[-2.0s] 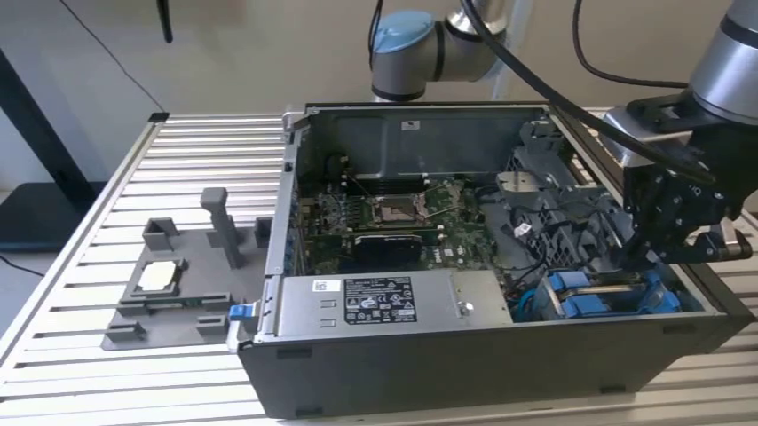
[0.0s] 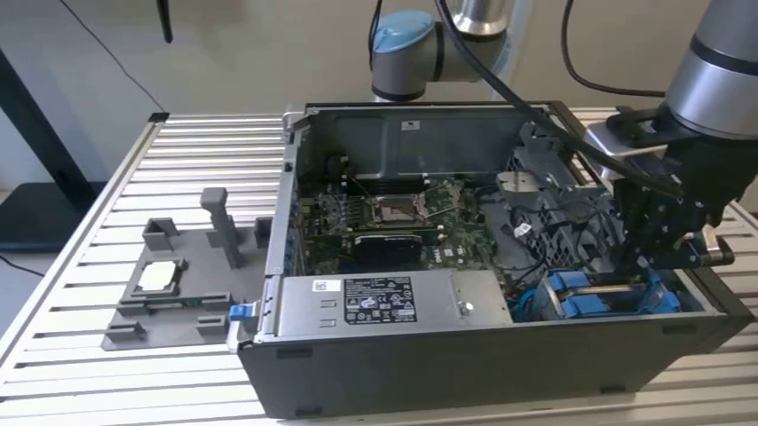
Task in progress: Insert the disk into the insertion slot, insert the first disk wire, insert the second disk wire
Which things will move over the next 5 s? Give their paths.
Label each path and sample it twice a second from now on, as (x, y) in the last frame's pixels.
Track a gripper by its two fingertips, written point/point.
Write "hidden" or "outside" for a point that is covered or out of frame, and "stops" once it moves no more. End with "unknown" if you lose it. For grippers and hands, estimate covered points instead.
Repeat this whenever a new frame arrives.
gripper: (626, 262)/(630, 269) (624, 264)/(629, 271) (621, 268)/(626, 275) (621, 269)/(625, 277) (619, 267)/(627, 280) (626, 256)/(635, 270) (636, 243)/(646, 256) (646, 229)/(656, 243) (652, 221)/(663, 234) (659, 211)/(670, 224) (659, 211)/(670, 224)

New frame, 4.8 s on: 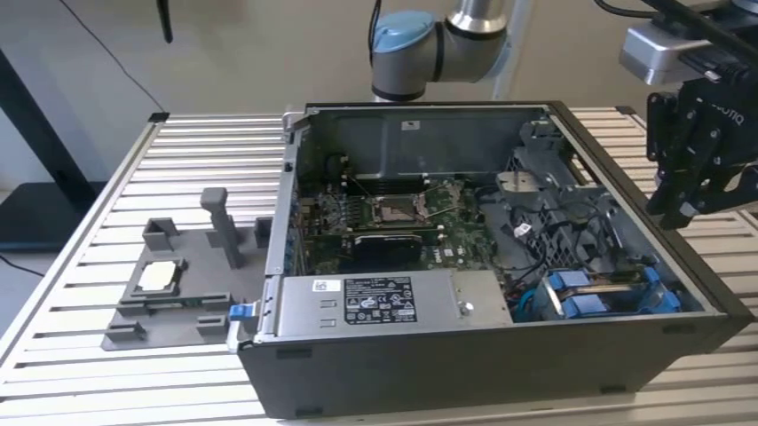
gripper: (659, 211)/(670, 224) (657, 210)/(668, 223) (647, 207)/(658, 220) (636, 204)/(646, 217) (623, 201)/(633, 214) (613, 200)/(622, 214) (604, 202)/(612, 216) (598, 206)/(607, 220) (592, 208)/(601, 221) (587, 208)/(595, 222) (583, 208)/(591, 222)

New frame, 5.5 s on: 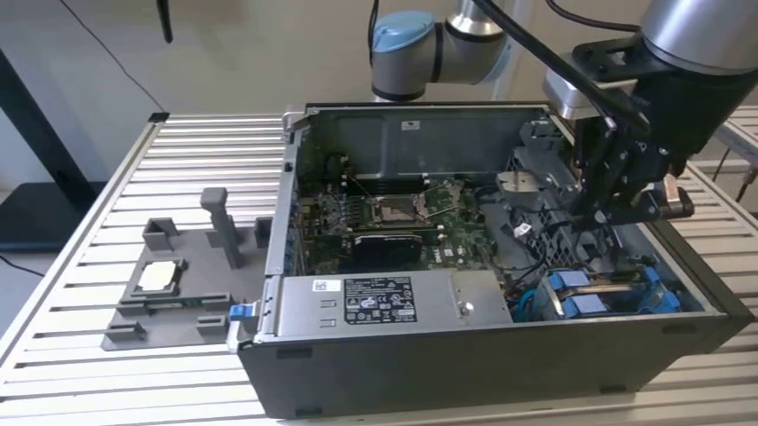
gripper: (583, 212)/(591, 226) (582, 214)/(590, 228) (581, 215)/(589, 229) (581, 215)/(589, 229) (583, 219)/(587, 225) (583, 220)/(586, 225) (584, 222)/(587, 227) (585, 228)/(588, 233) (589, 232)/(592, 237) (594, 236)/(597, 242) (599, 241)/(602, 246)

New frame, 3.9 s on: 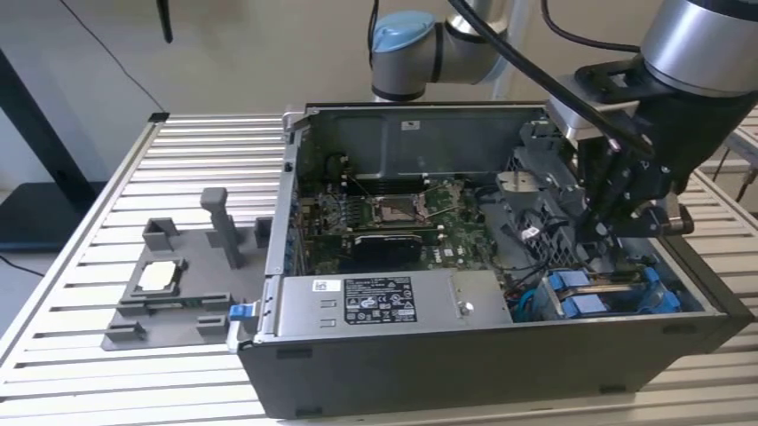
black disk cable with connector: (565, 230) (567, 231) (569, 232) (572, 233) (575, 235) (578, 236) (581, 238) stops
gripper: (588, 231)/(591, 236) (593, 236)/(596, 241) (598, 240)/(601, 245) (603, 244)/(606, 249) (608, 250)/(612, 255) (612, 254)/(615, 259) (616, 259)/(619, 265) stops

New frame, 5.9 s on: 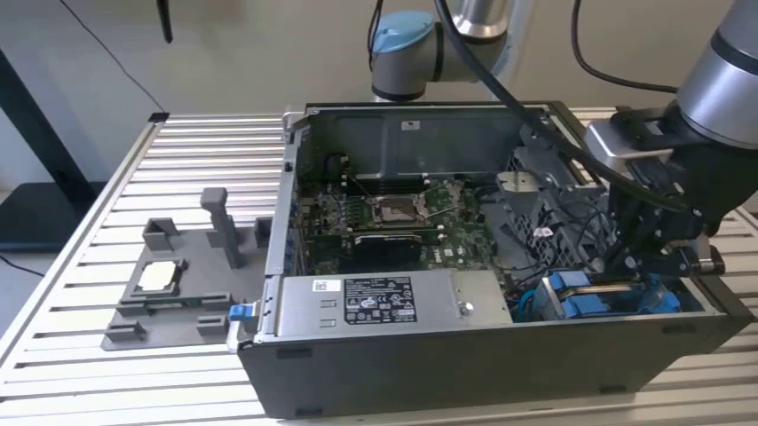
gripper: (616, 262)/(618, 268) (614, 263)/(617, 268) (613, 264)/(616, 270) (612, 266)/(615, 271) (611, 268)/(614, 273) (611, 267)/(614, 272) (610, 266)/(614, 275) (610, 263)/(616, 275) (613, 258)/(620, 270) (618, 252)/(624, 264) (623, 245)/(630, 257)

